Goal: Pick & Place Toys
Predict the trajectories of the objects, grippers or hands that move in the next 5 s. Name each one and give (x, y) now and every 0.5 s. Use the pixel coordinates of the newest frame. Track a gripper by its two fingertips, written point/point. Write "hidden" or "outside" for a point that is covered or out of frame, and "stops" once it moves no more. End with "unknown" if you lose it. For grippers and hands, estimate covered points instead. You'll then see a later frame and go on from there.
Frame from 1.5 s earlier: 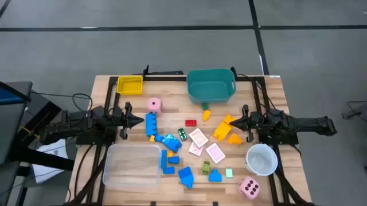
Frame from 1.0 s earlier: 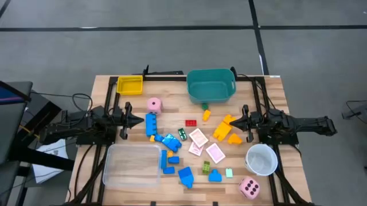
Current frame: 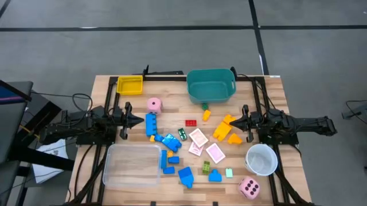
robot's left gripper: (144, 120)/(144, 120) (144, 120)/(144, 120) (138, 113)/(138, 113) (120, 100)/(120, 100) (115, 95)/(115, 95) (122, 91)/(122, 91) (112, 86)/(111, 87) (104, 69)/(96, 80) (110, 49)/(102, 71) (101, 43)/(96, 67) (98, 36)/(100, 57)
robot's right gripper: (229, 123)/(229, 123) (229, 123)/(229, 123) (229, 123)/(229, 123) (229, 123)/(229, 123) (246, 109)/(246, 109) (267, 102)/(267, 102) (277, 100)/(276, 100) (291, 105)/(278, 95) (288, 114)/(263, 102) (247, 149)/(241, 149) (217, 176)/(229, 182)

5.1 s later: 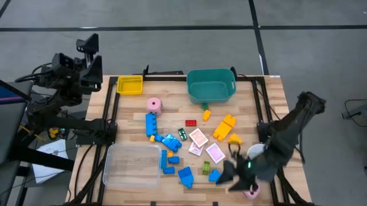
pink foam die: (249, 188) (249, 188) (249, 188) (249, 188) (249, 188) (249, 188) (249, 188) (249, 188) (243, 185) (236, 181) (229, 178)
small mint block: hidden hidden (229, 173) (229, 173) (229, 173) (229, 173) (229, 173) (229, 173) (228, 170) (226, 166) (225, 164)
robot's left gripper: (98, 34)/(101, 55) (98, 31)/(103, 51) (105, 27)/(110, 44) (105, 23)/(111, 40) (109, 22)/(115, 38) (111, 22)/(117, 37) (113, 22)/(118, 36) (116, 24)/(120, 36) (116, 24)/(120, 36) (111, 22)/(115, 35) (102, 20)/(106, 32)
robot's right gripper: (215, 186)/(227, 193) (203, 200)/(216, 205) (226, 184)/(242, 184) outside outside outside/(263, 201) (244, 200)/(260, 196) (244, 196)/(260, 192) (229, 196)/(244, 191) (213, 189)/(228, 183) (208, 182)/(224, 180)

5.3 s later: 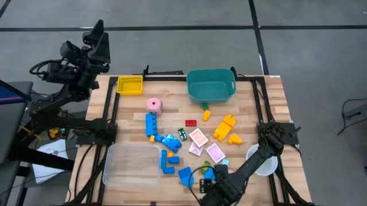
robot's left gripper: (103, 20)/(107, 32) (103, 18)/(108, 31) (112, 25)/(118, 39) (117, 30)/(125, 44) (138, 46)/(139, 61) (147, 51)/(144, 67) (140, 49)/(136, 66) (136, 51)/(132, 68) (136, 51)/(133, 68) (142, 53)/(140, 70) (142, 53)/(140, 69)
robot's right gripper: (211, 184)/(227, 185) (206, 179)/(223, 176) (214, 174)/(211, 155) (230, 177)/(218, 162) (248, 180)/(234, 170) (241, 183)/(227, 176) (231, 187)/(217, 178) (233, 190)/(218, 180) (234, 189)/(220, 180) (236, 188)/(222, 180) (233, 188)/(219, 180)

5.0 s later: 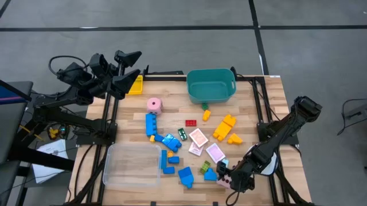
pink foam die: (227, 178) (227, 178) (227, 178) (227, 178) (227, 177) (226, 175) (221, 171) (213, 152) (204, 111) (214, 86) (218, 85)
robot's left gripper: (142, 53)/(140, 69) (142, 53)/(140, 70) (142, 53)/(140, 70) (142, 53)/(141, 70) (142, 53)/(141, 71) (143, 54)/(141, 72) (144, 55)/(142, 73) (142, 54)/(139, 71) (144, 60)/(144, 78) (153, 67)/(156, 85) (156, 63)/(162, 79)
robot's right gripper: (233, 188)/(219, 180) (232, 190)/(217, 179) (233, 189)/(219, 179) (234, 185)/(219, 176) (236, 183)/(221, 176) (235, 182)/(220, 175) (233, 181)/(220, 175) (217, 168)/(208, 158) (201, 107)/(210, 101) (210, 75)/(221, 76) (213, 80)/(224, 79)

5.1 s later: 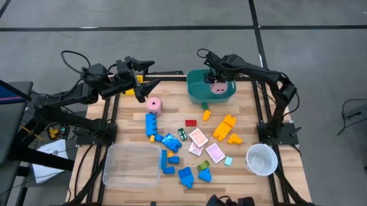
pink foam die: (154, 106) (154, 106) (154, 106) (154, 106) (154, 106) (154, 106) (154, 106) (154, 106) (154, 106) (154, 106) (161, 103)
robot's left gripper: (156, 62)/(162, 79) (156, 62)/(162, 79) (156, 63)/(162, 79) (151, 71)/(161, 84) (149, 92)/(162, 100) (146, 95)/(160, 98) (147, 101)/(160, 102) (147, 104)/(160, 105) (148, 104)/(161, 105) (149, 104)/(162, 105) (153, 103)/(163, 104)
robot's right gripper: (213, 81)/(224, 79) (216, 81)/(230, 79) (216, 77)/(230, 75) (219, 68)/(234, 68) (224, 66)/(238, 67) (222, 69)/(235, 69) (217, 68)/(229, 67) (216, 69)/(227, 67) stops

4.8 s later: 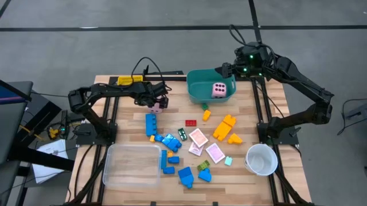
pink foam die: (155, 106) (171, 98) (188, 91) (204, 83) (204, 84) (204, 84) (202, 85) (201, 86) (202, 85) stops
robot's left gripper: (150, 104)/(161, 105) (161, 98)/(170, 99) (178, 90)/(184, 94) (198, 79)/(205, 87) (198, 80)/(205, 88) (198, 81)/(205, 89) (194, 82)/(201, 90) (194, 81)/(202, 89) (193, 80)/(203, 90) (193, 80)/(203, 90) (194, 74)/(204, 84)
robot's right gripper: (215, 69)/(226, 67) (216, 67)/(227, 66) (222, 64)/(233, 62) stops

